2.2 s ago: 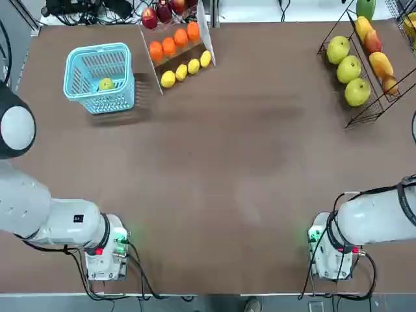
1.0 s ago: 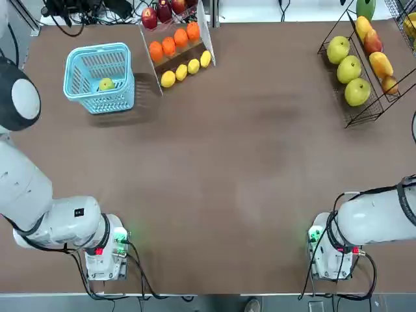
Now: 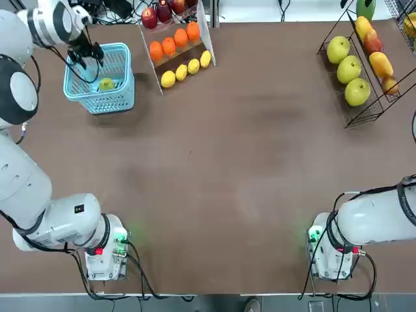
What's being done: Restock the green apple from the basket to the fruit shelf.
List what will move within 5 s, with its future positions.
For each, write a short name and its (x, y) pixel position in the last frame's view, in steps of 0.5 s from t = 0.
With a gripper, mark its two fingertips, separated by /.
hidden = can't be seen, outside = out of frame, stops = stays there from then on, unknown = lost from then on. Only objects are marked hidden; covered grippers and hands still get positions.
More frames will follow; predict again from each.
green apple: (107, 86) (107, 86) (107, 86) (107, 86) (104, 83) (99, 77) (81, 52) (117, 33) (164, 18) (208, 29) (231, 43)
left gripper: (85, 68)/(102, 65) (89, 79)/(106, 76) (94, 84)/(110, 82) (97, 88)/(114, 85) (96, 86)/(113, 83) (90, 78)/(107, 74) (70, 54)/(90, 49) (106, 39)/(123, 26) (155, 27)/(166, 8) (200, 39)/(213, 18) (224, 54)/(238, 32)
right gripper: (343, 7)/(367, 6) (339, 10)/(362, 8) (320, 26)/(339, 19) (312, 36)/(321, 24) (304, 43)/(304, 27) (294, 46)/(291, 28) (285, 49)/(279, 31) (277, 49)/(271, 31) (267, 50)/(261, 31) (254, 51)/(249, 33) (245, 58)/(241, 41)

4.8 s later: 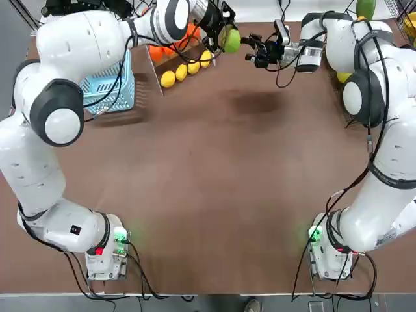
green apple: (230, 40) (233, 46) (240, 55) (242, 52) (262, 44) (289, 32) (317, 19) (339, 9) hidden hidden hidden
left gripper: (222, 51)/(236, 29) (226, 57)/(240, 36) (233, 66)/(248, 44) (230, 61)/(248, 36) (186, 33)/(205, 12) outside outside outside outside outside outside
right gripper: (246, 57)/(241, 40) (244, 60)/(242, 42) (240, 64)/(242, 47) (242, 63)/(243, 44) (260, 53)/(261, 35) (284, 39)/(289, 23) (309, 26)/(316, 11) (328, 16)/(338, 2) outside outside outside

